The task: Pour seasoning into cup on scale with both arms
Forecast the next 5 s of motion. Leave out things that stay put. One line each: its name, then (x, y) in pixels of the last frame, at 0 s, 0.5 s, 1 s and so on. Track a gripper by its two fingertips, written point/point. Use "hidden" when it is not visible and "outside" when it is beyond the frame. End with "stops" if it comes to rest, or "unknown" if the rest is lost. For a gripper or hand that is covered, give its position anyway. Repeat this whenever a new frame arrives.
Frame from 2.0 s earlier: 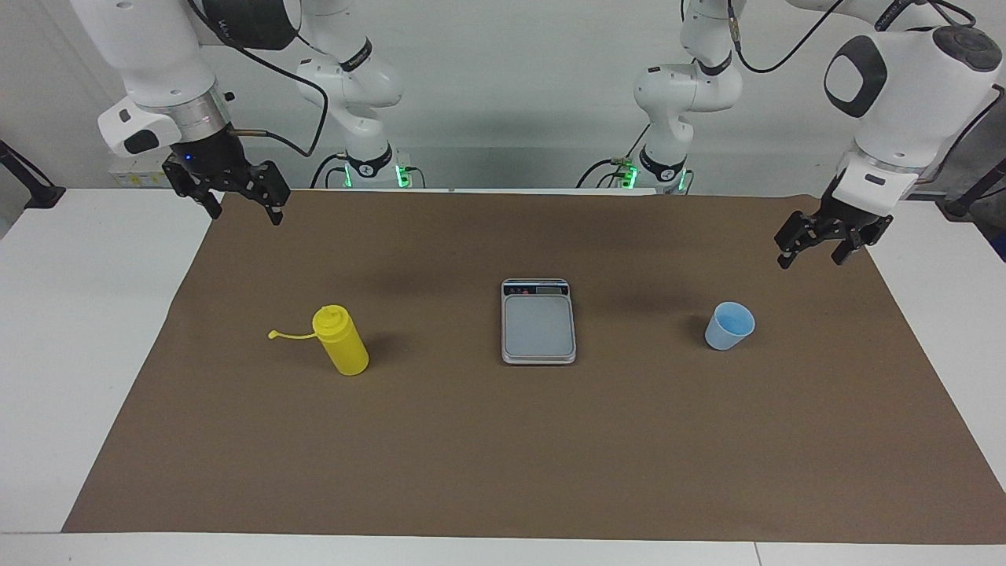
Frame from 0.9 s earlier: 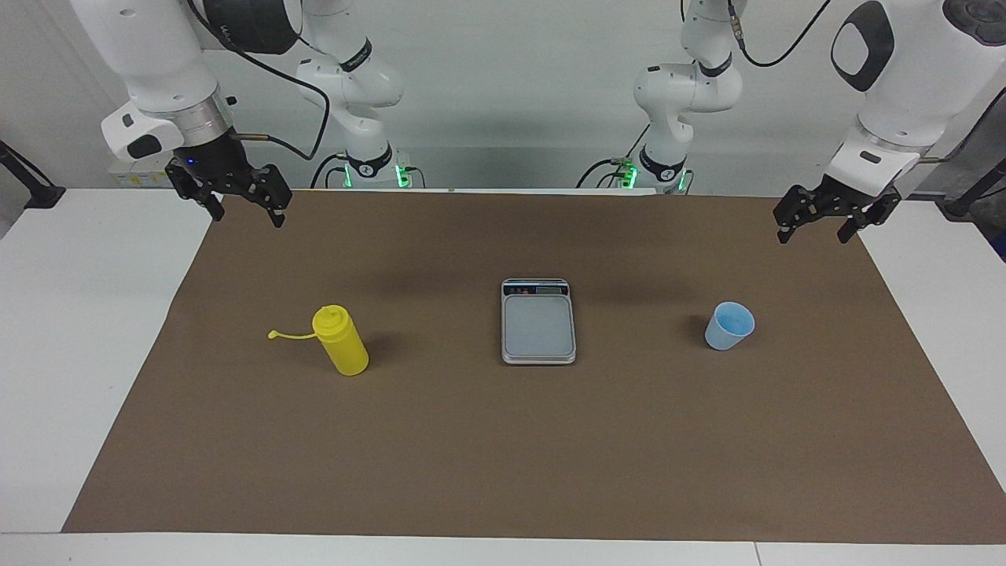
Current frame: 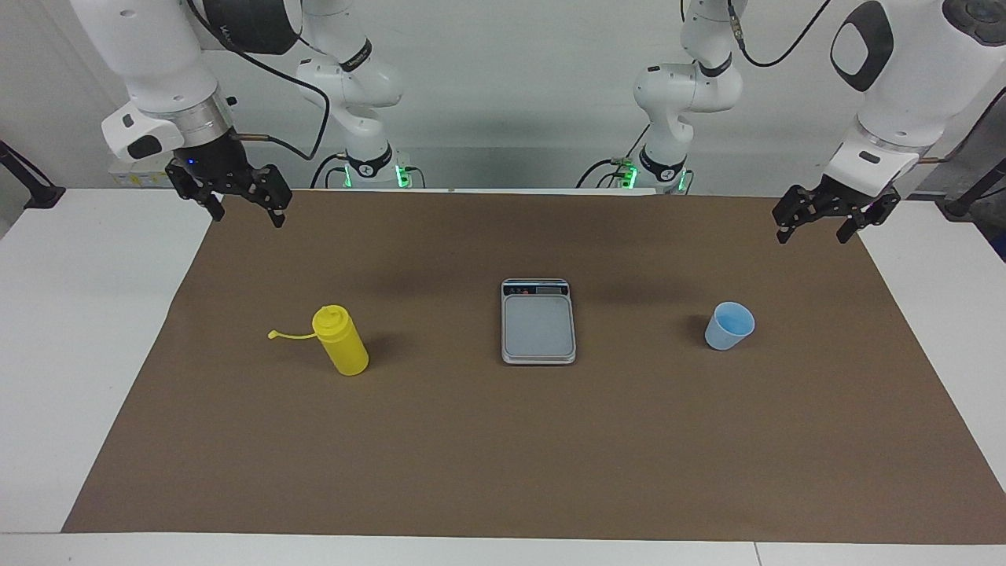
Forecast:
robot's left gripper: (786, 238)/(842, 236) (783, 239)/(839, 238) (781, 241)/(837, 239) (781, 242)/(836, 241) (769, 271)/(820, 270) (765, 293)/(811, 292) (751, 301)/(794, 299) (745, 311)/(787, 309) (738, 324)/(778, 322) (740, 327)/(769, 324) (733, 328)/(738, 328)

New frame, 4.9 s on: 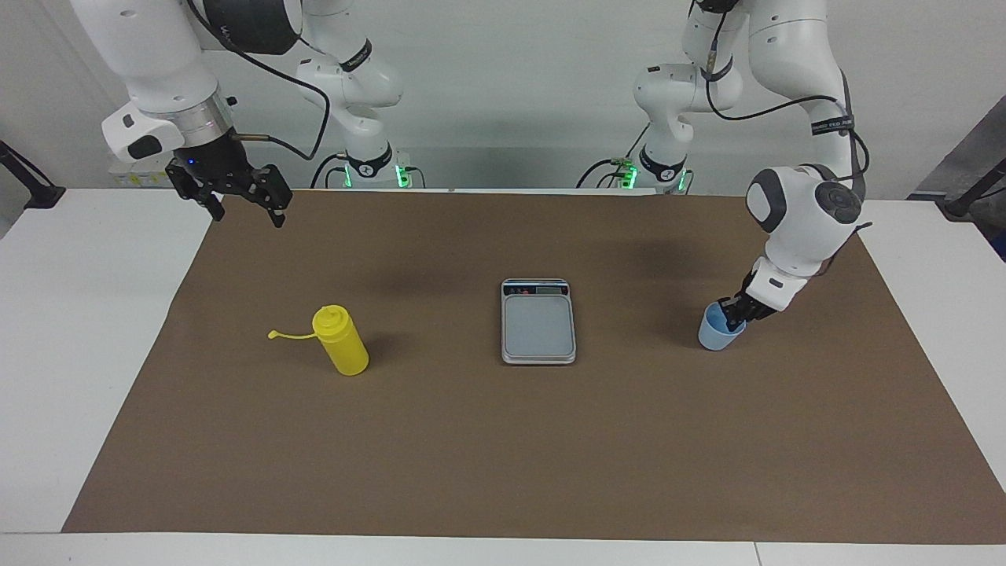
blue plastic cup: (722, 325) (719, 325) (701, 321) (664, 314) (608, 307) (583, 309) (555, 316) (548, 318) stops
robot's left gripper: (733, 328)/(740, 327) (734, 328)/(736, 328) (723, 324)/(725, 324) (681, 316)/(682, 316) (621, 305)/(623, 305) (588, 309)/(589, 309) (566, 315)/(567, 315) (558, 318)/(559, 317) (555, 320)/(563, 316) (559, 311)/(573, 304) (590, 295)/(604, 287)
robot's right gripper: (221, 216)/(277, 222) (221, 216)/(277, 222) (221, 216)/(277, 222) (221, 216)/(277, 222) (221, 216)/(277, 222) (221, 216)/(277, 222) (221, 216)/(277, 222) (221, 216)/(277, 222) (221, 215)/(277, 222) (219, 228)/(276, 227) (213, 261)/(265, 243)

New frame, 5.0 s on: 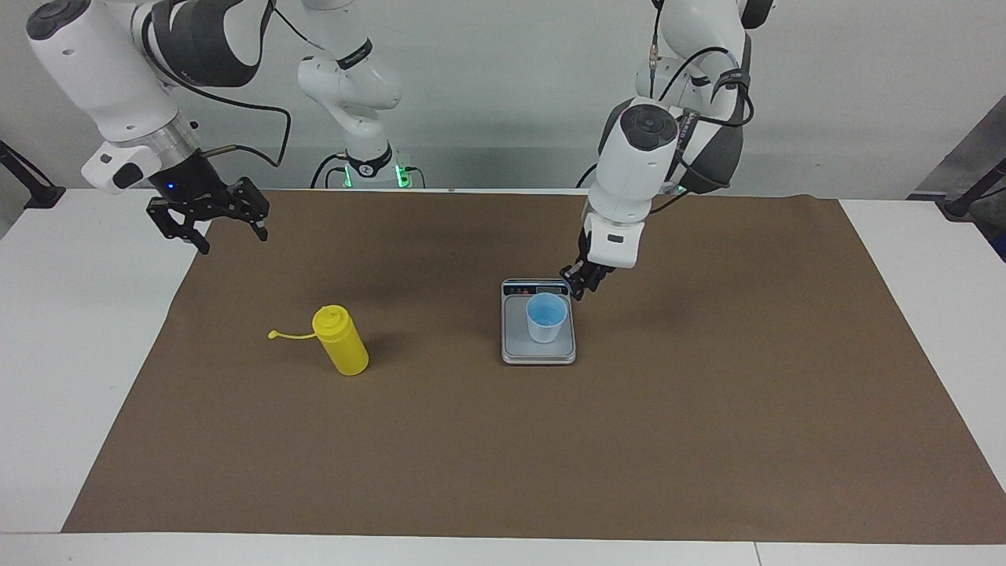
yellow squeeze bottle: (340, 340) (340, 340) (340, 340) (340, 340) (340, 340) (340, 340) (338, 343) (348, 344) (367, 340) (396, 334) (407, 333)
robot's left gripper: (591, 295)/(605, 287) (667, 287)/(684, 282) (748, 278)/(768, 276) (773, 260)/(797, 260) (762, 257)/(804, 257) (763, 254)/(817, 254) (780, 254)/(835, 252) stops
robot's right gripper: (213, 262)/(265, 244) (238, 299)/(280, 267) (266, 335)/(302, 300) (304, 351)/(335, 315) (321, 363)/(353, 327) (332, 365)/(363, 330) (338, 364)/(357, 344) (356, 365)/(375, 345) (363, 359)/(383, 338) (388, 354)/(408, 336) (411, 351)/(426, 335)

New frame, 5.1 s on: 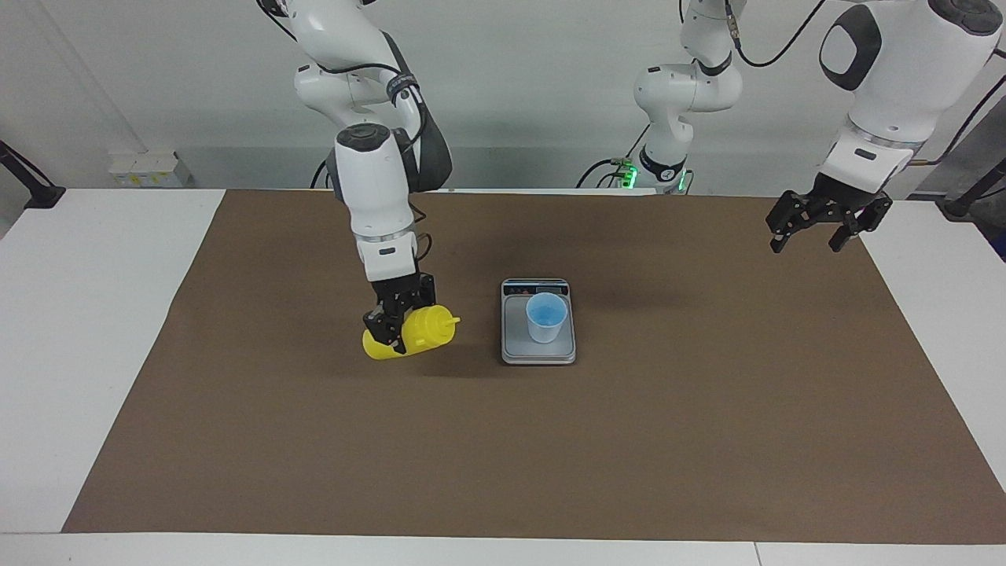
yellow squeeze bottle: (409, 333) (446, 326) (459, 325) (471, 320) (482, 315) (484, 314) (483, 314) (453, 311) (401, 305) (354, 312) (302, 320)
robot's right gripper: (417, 349)/(430, 334) (444, 343)/(449, 332) (455, 342)/(455, 332) (470, 336)/(464, 328) (483, 328)/(474, 324) (485, 328)/(476, 324) (481, 327)/(474, 324) (433, 322)/(439, 317) (378, 321)/(398, 314) (318, 335)/(345, 323) (290, 344)/(316, 330)

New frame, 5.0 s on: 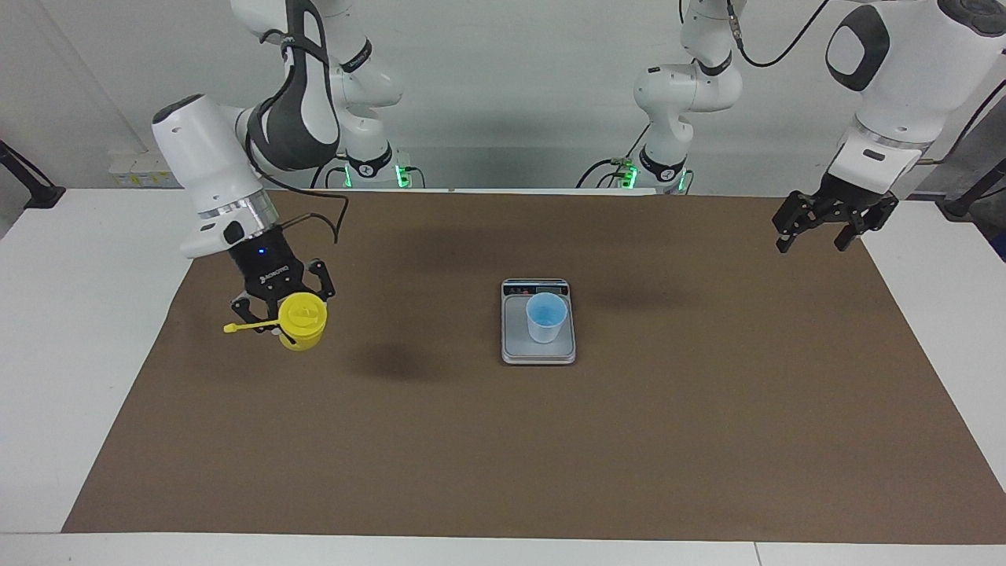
yellow squeeze bottle: (300, 321) (290, 329) (321, 338) (335, 339) stops
robot's right gripper: (289, 344)/(314, 330) (286, 350)/(309, 337) (320, 357)/(342, 345) (328, 357)/(360, 340) (307, 352)/(353, 331) (301, 332)/(350, 318) (290, 331)/(342, 318) (280, 338)/(335, 324) (275, 340)/(330, 326) (248, 345)/(300, 328) (222, 341)/(275, 319)

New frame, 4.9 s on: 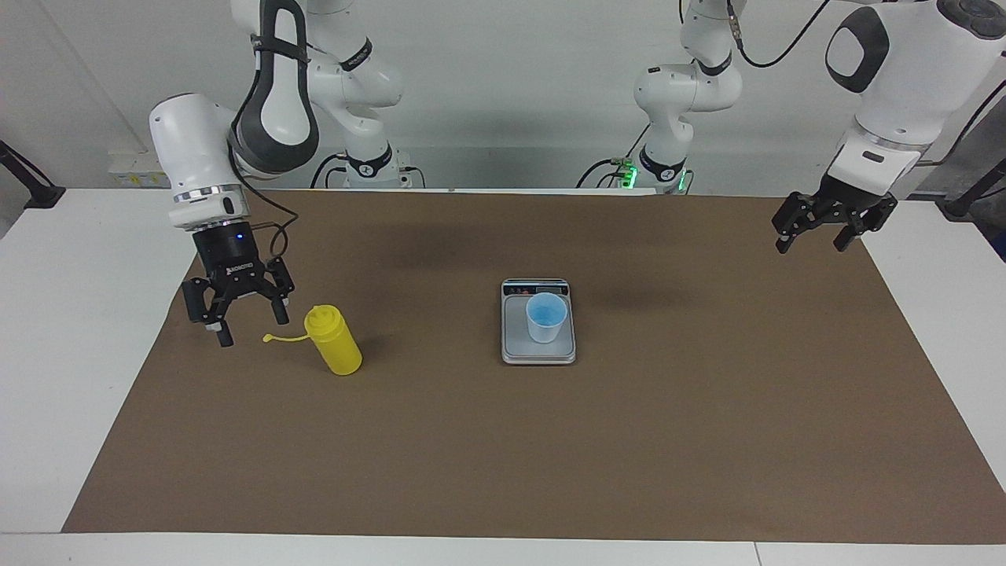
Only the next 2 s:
robot's right gripper: (223, 342)/(275, 320) (215, 323)/(279, 302) (217, 291)/(280, 281) (227, 259)/(286, 261) (236, 239)/(292, 241)

